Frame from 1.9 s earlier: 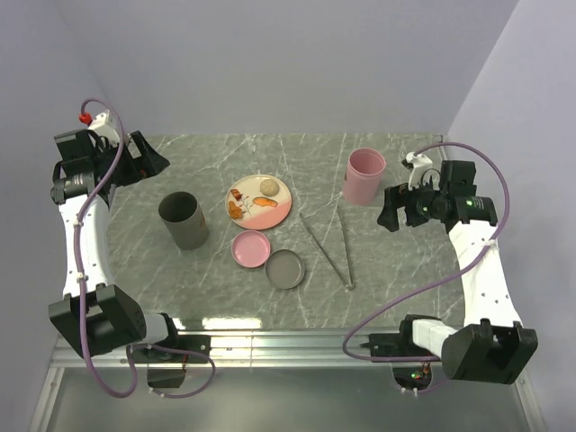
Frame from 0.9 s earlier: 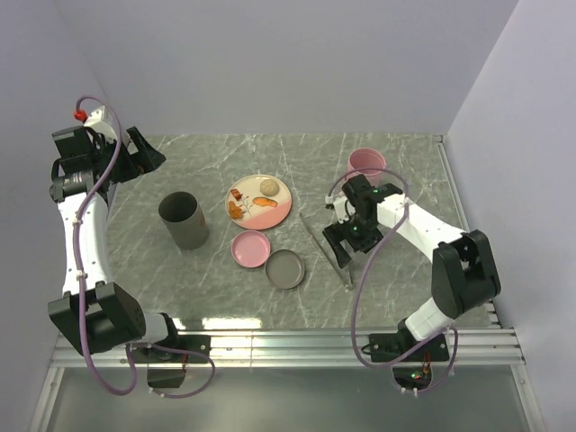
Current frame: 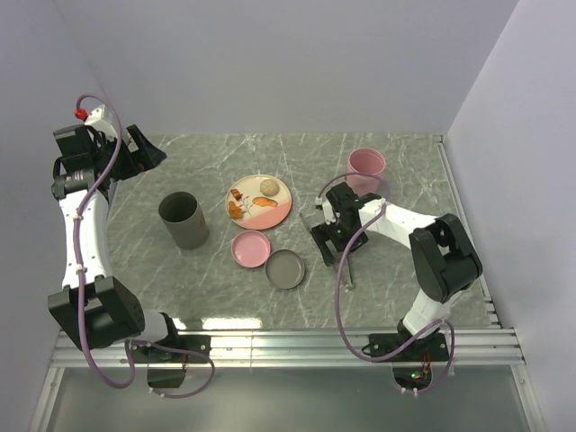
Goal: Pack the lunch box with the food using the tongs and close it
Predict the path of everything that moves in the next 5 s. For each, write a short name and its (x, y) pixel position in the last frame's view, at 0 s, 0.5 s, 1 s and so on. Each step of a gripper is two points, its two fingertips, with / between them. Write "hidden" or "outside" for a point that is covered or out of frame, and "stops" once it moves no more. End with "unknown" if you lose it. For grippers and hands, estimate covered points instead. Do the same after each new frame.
metal tongs: (332, 247) (329, 246) (327, 246) (327, 246) (325, 234) (318, 213) (306, 194) (295, 183) (291, 185) stops
robot's left gripper: (138, 164)/(164, 154) (142, 168)/(167, 157) (143, 168)/(167, 156) (144, 168)/(168, 156) (148, 167)/(172, 158) (157, 160)/(180, 161) (163, 165)/(184, 166) stops
robot's right gripper: (327, 263)/(350, 251) (321, 258)/(344, 246) (318, 254)/(342, 244) (318, 254)/(342, 246) (321, 244)/(343, 235) (322, 227)/(341, 213) (310, 203)/(327, 188) (292, 190)/(307, 180) (290, 196)/(304, 188) (288, 198)/(302, 189) (284, 198)/(299, 189)

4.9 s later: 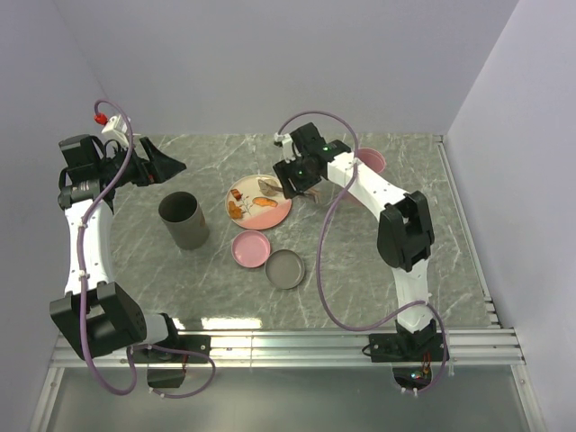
metal tongs: (289, 187) (288, 193) (287, 196) (289, 188) (309, 170) (387, 166) (402, 171) (397, 175) (371, 167) (312, 194) (270, 216)
round beige bun: (269, 187) (269, 187) (269, 187) (268, 176) (284, 150) (367, 142) (382, 152) (370, 166) hidden hidden hidden
robot's right gripper: (286, 197)/(300, 188) (281, 203)/(296, 194) (284, 204)/(298, 195) (286, 203)/(295, 196) (297, 178)/(306, 173) (393, 166)/(403, 164) (395, 177)/(404, 175) (387, 181)/(402, 178) (377, 171)/(393, 166) (298, 202)/(309, 191) (266, 227)/(276, 218)

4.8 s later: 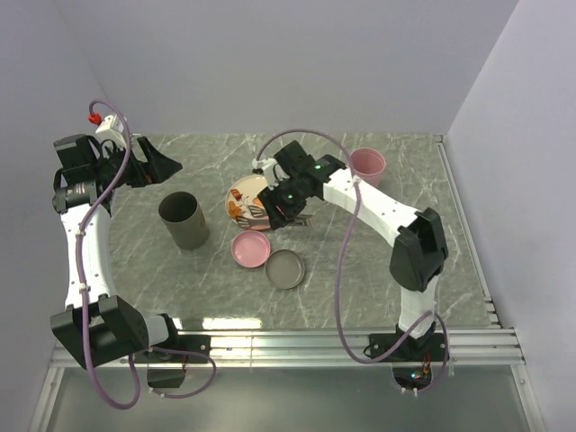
metal tongs: (272, 216) (266, 215) (260, 214) (260, 212) (262, 210) (258, 205) (241, 203) (225, 207) (219, 208) (229, 199) (264, 181)
golden fried chicken piece: (236, 211) (236, 209) (236, 208) (236, 205) (237, 203) (228, 197) (203, 194) (184, 199) (181, 203) hidden hidden
robot's left gripper: (158, 168)/(181, 165) (159, 167)/(180, 164) (159, 168)/(181, 163) (159, 167)/(181, 163) (160, 168)/(181, 164) (159, 165)/(180, 160) (156, 157)/(178, 153) (145, 158)/(167, 150) stops
robot's right gripper: (272, 227)/(282, 218) (262, 221)/(273, 212) (257, 221)/(268, 212) (256, 221)/(266, 214) (258, 219)/(266, 213) (265, 206)/(273, 199) (248, 198)/(255, 190) (222, 219)/(228, 211) (216, 220)/(225, 209) (218, 210)/(229, 197) (264, 186)/(275, 178)

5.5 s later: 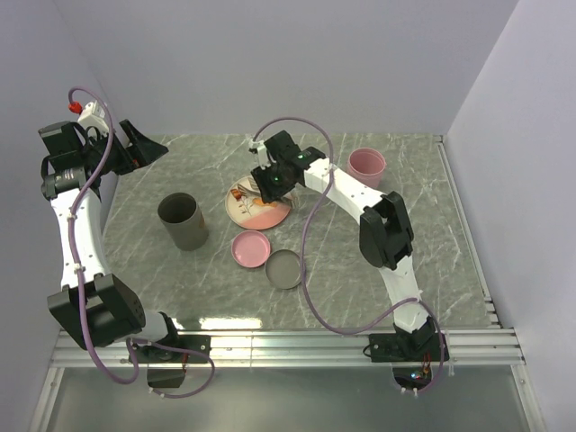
metal tongs: (266, 192) (264, 193) (258, 197) (256, 200) (256, 203) (255, 204) (257, 195) (257, 181) (234, 197) (221, 205) (251, 183)
small red-brown meat piece: (237, 193) (235, 194) (234, 198) (235, 199) (235, 198) (237, 197) (239, 186) (239, 162) hidden hidden hidden
robot's right gripper: (264, 202)/(274, 195) (262, 202)/(272, 195) (253, 207)/(263, 199) (250, 206)/(260, 199) (250, 214)/(261, 206) (253, 212)/(263, 205) (257, 204)/(265, 199) (255, 185)/(264, 179) (221, 212)/(228, 203) (212, 220)/(222, 208) (237, 197)/(248, 185)

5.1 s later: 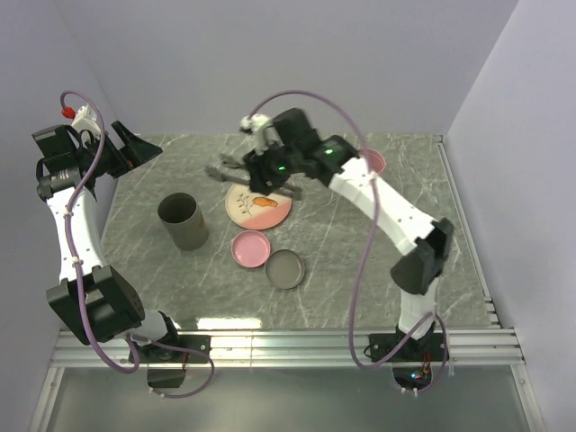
metal tongs: (255, 180) (290, 187) (293, 202) (290, 201) (288, 200) (287, 199) (290, 196) (285, 186) (282, 191) stops
robot's right gripper: (249, 190)/(260, 178) (290, 203)/(299, 192) (292, 212)/(300, 201) (288, 210)/(297, 199) (289, 209)/(295, 201) (289, 209)/(294, 204) (289, 205)/(297, 196) (283, 194)/(293, 184) (282, 202)/(293, 192) (281, 204)/(290, 195) (281, 200)/(287, 194)

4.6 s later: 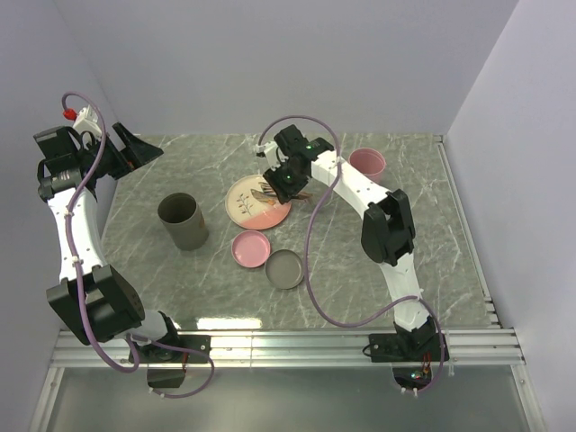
metal tongs: (282, 194) (282, 192) (282, 192) (293, 186) (297, 191) (297, 197) (294, 199) (291, 203) (291, 202) (291, 196) (265, 196)
orange chicken wing: (265, 197) (265, 196) (265, 195) (265, 195) (265, 195) (265, 195) (265, 195) (263, 198) (260, 197) (255, 188) (217, 185)
robot's left gripper: (142, 161)/(161, 150) (142, 161)/(161, 150) (143, 161)/(162, 150) (171, 157)/(193, 159) (172, 158)/(194, 160) (172, 160)/(194, 162) (171, 160)/(193, 162) (171, 160)/(193, 162) (171, 160)/(193, 161) (170, 158)/(191, 157) (155, 155)/(174, 149)
robot's right gripper: (281, 203)/(289, 195) (281, 199)/(286, 194) (281, 200)/(284, 196) (288, 192)/(296, 185) (298, 203)/(307, 195) (293, 206)/(302, 197) (293, 207)/(301, 198) (293, 213)/(299, 207) (292, 210)/(298, 205) (291, 203)/(296, 198) (267, 200)/(272, 193)

